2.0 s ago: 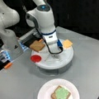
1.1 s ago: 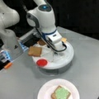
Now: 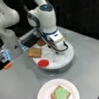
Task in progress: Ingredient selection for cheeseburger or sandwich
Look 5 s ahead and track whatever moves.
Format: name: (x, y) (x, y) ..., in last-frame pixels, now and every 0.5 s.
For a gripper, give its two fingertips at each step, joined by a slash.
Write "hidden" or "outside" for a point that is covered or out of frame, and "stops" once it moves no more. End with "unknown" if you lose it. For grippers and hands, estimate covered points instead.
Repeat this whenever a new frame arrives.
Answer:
gripper: (57, 53)/(50, 48) (56, 51)/(50, 45) (54, 51)/(49, 44) (47, 48)/(47, 40) (42, 50)/(45, 42) (36, 53)/(43, 44) (32, 58)/(42, 49) (31, 63)/(43, 53) (34, 66)/(44, 55) (33, 68)/(41, 56) (37, 69)/(42, 56)

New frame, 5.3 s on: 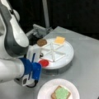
gripper: (39, 69)/(42, 56) (41, 71)/(43, 59) (43, 72)/(44, 59) (41, 70)/(42, 58) (41, 70)/(41, 58) (41, 69)/(41, 56) (41, 69)/(41, 57) (42, 69)/(42, 57) (42, 68)/(42, 58) (42, 65)/(42, 61) (42, 64)/(42, 63)

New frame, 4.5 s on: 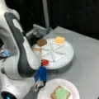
red tomato slice: (43, 62) (43, 63) (43, 64) (43, 65) (46, 67) (54, 71) (57, 78) (58, 85) (58, 89) (58, 91) (59, 91)
gripper: (42, 65)/(42, 61) (42, 64)/(42, 63) (41, 64)/(41, 64) (40, 66)/(40, 65) (42, 68)/(43, 67) (50, 71)/(50, 70) (55, 80)/(55, 78) (55, 86)/(55, 84) (54, 91)/(54, 90) (54, 91)/(55, 90) (55, 93)/(55, 92)

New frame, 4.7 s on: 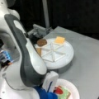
red tomato slice: (58, 91) (59, 92) (61, 93) (62, 93) (62, 93) (62, 93) (62, 93) (62, 93) (63, 92) stops
gripper: (54, 91)/(55, 90) (55, 94)/(56, 93) (58, 94)/(58, 93) (60, 94)/(60, 93) (60, 94)/(60, 93) (60, 94)/(60, 93) (59, 93)/(60, 92) (59, 93)/(60, 92) (59, 94)/(60, 92) outside/(61, 87) outside/(59, 86)

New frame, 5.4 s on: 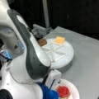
gripper: (52, 97)/(59, 83) (48, 92)/(57, 77) (46, 74)/(54, 61) (45, 63)/(52, 52) (46, 54)/(54, 45) (47, 52)/(56, 43) (47, 49)/(55, 42) (45, 49)/(53, 41) (46, 50)/(54, 43) (47, 51)/(55, 44) (49, 53)/(56, 46)

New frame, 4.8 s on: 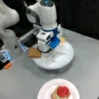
plain bread slice: (35, 53) (35, 53) (35, 53) (35, 53) (35, 53) (35, 53) (35, 53) (35, 53) (35, 53) (35, 54) (35, 55)
yellow cheese slice: (60, 40) (60, 40) (60, 40) (60, 40) (60, 40) (60, 40) (60, 40) (60, 40) (59, 40) (59, 40) (56, 40)
brown burger patty: hidden hidden (42, 43) (42, 43) (42, 43) (42, 43) (42, 43) (42, 43) (41, 43) (41, 43) (39, 45)
gripper: (49, 52)/(56, 45) (49, 53)/(56, 46) (49, 53)/(56, 46) (49, 53)/(55, 46) (49, 53)/(54, 46) (49, 53)/(54, 46) (49, 54)/(54, 46) (48, 55)/(54, 47) (49, 55)/(54, 47) (50, 55)/(54, 47) (51, 55)/(53, 47)

